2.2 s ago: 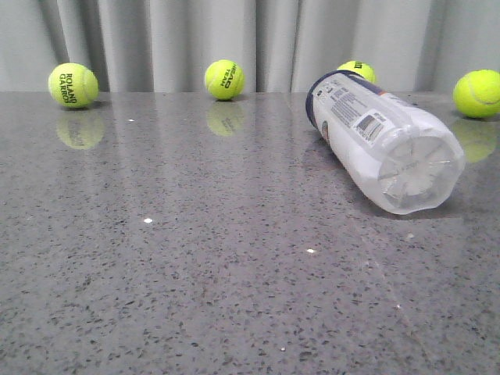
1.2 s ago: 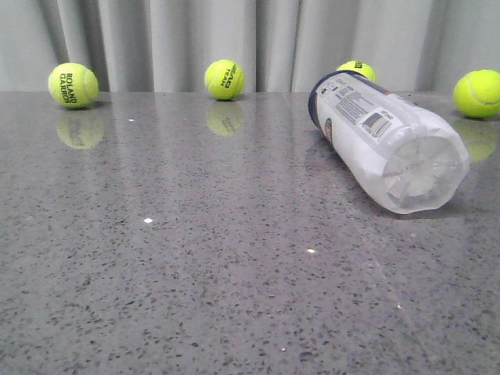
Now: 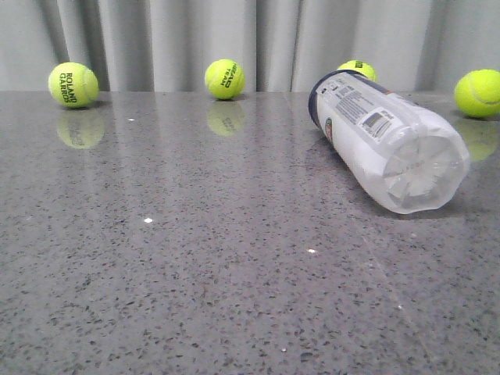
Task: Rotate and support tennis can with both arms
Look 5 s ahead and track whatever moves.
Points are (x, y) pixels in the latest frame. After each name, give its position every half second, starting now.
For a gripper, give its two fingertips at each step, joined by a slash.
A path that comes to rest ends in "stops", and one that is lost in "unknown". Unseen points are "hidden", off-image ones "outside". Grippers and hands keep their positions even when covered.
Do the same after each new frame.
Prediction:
white tennis ball can: (387, 141) (387, 141) (387, 141) (387, 141) (392, 142) (374, 102) (292, 77) (284, 105) (275, 132) (275, 132) (271, 129)
robot's right gripper: outside outside (363, 18)/(429, 35) (323, 79)/(381, 91) (320, 119)/(373, 128) (307, 96)/(352, 101) (249, 86)/(252, 68) (237, 130)/(229, 108) (240, 146)/(230, 119) (241, 143)/(231, 116) (246, 71)/(238, 45)

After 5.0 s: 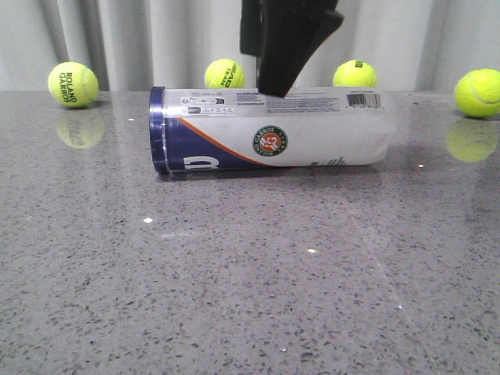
robot's left gripper: outside outside outside outside outside outside outside outside outside (37, 60)/(65, 14) (121, 112)/(147, 70)
robot's right gripper: (246, 71)/(238, 45) outside outside outside outside outside outside stops

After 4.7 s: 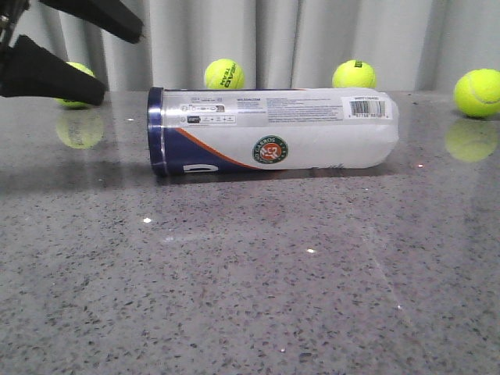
white tennis ball can: (273, 131) (273, 131) (274, 129) (277, 126) (278, 84) (278, 37) (262, 6) (176, 27) (193, 66) (193, 73) (211, 74)
robot's left gripper: (80, 87)/(107, 44) (140, 124)/(166, 82) (177, 134)/(200, 90) (187, 120)/(198, 97) (201, 88)/(203, 82) (197, 1)/outside outside outside outside outside outside

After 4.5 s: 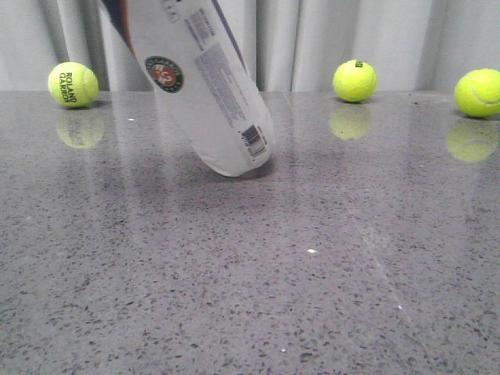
white tennis ball can: (193, 73) (211, 74) (229, 76) (247, 78) stops

